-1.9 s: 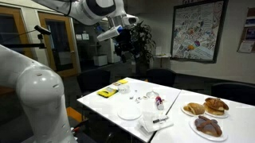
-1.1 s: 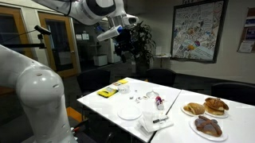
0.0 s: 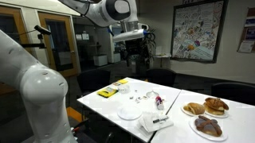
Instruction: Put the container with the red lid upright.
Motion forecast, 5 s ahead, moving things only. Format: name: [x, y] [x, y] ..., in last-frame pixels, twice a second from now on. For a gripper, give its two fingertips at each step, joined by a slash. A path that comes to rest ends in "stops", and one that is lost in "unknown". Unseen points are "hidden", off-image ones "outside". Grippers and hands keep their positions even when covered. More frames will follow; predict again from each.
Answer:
gripper: [145, 65]/[130, 66] [161, 67]/[144, 71] [179, 71]/[163, 75] [177, 70]/[164, 74] [172, 77]/[160, 80] [175, 86]/[164, 88] [168, 88]/[159, 89] [168, 90]/[158, 89] [162, 95]/[152, 94] [161, 97]/[151, 96] [163, 100]/[153, 100]

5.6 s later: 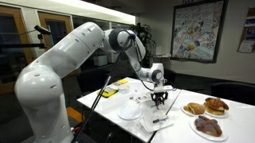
small container with red lid: [159, 103] [157, 99] [146, 86] [142, 81] [140, 78] [139, 77] hidden hidden hidden hidden hidden
gripper: [163, 104]/[156, 105] [160, 99]/[155, 100] [148, 86]/[145, 88] [143, 81]/[140, 84] [141, 77]/[140, 80] [137, 76]/[135, 79] [136, 74]/[133, 77] [138, 78]/[135, 80] [137, 77]/[134, 79] [136, 77]/[134, 79] [136, 79]/[134, 81]

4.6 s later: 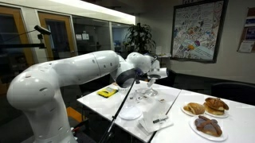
gripper: [136, 77]/[134, 79] [136, 80]/[134, 82] [133, 81]/[131, 83] [129, 84]/[128, 86] [125, 86]/[124, 88] [124, 88]/[123, 90] [125, 89]/[123, 91] [124, 89]/[123, 91] [125, 89]/[123, 91] [123, 88]/[122, 90] [124, 88]/[123, 88]

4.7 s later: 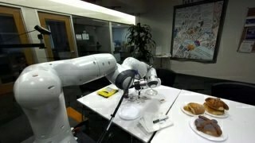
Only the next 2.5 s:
gripper: [123, 88]/[122, 89] [125, 87]/[123, 87] [125, 85]/[124, 85] [126, 82]/[123, 80] [127, 84]/[123, 80] [128, 84]/[123, 81]

